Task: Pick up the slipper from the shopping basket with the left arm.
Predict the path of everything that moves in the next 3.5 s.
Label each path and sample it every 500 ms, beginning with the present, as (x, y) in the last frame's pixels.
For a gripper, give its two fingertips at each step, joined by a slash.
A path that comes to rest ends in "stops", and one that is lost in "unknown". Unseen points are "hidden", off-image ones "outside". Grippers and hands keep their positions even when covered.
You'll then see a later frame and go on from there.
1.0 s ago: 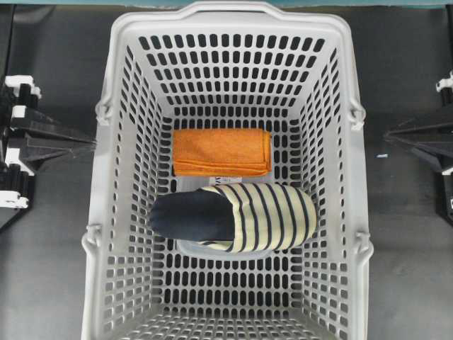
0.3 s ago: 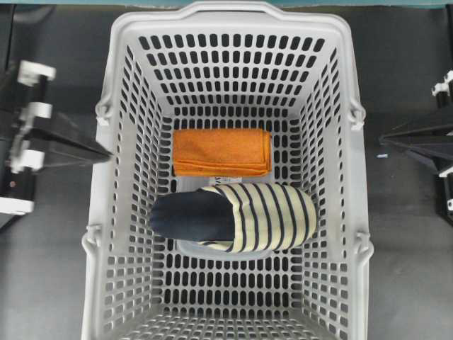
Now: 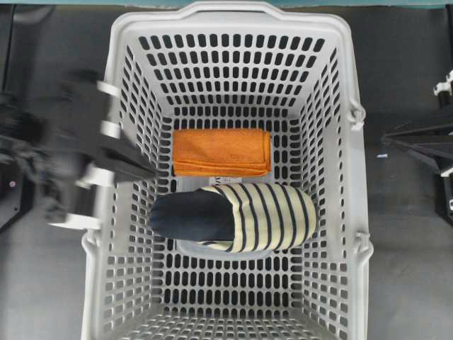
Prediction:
striped slipper with navy insole: (233, 217) (233, 217) (233, 217) (233, 217) (233, 217) (222, 219) (213, 212) (212, 209)
robot's left gripper: (161, 170)/(160, 176) (235, 182)/(233, 210) (265, 188)/(263, 246) (260, 197)/(259, 249) (254, 204)/(254, 237) (257, 208)/(257, 217) (249, 194)/(248, 204) (252, 194)/(251, 204)
robot's right gripper: (401, 148)/(400, 138) (413, 148)/(412, 138) (421, 148)/(419, 138) (420, 153)/(419, 143) (418, 155)/(417, 145) stops

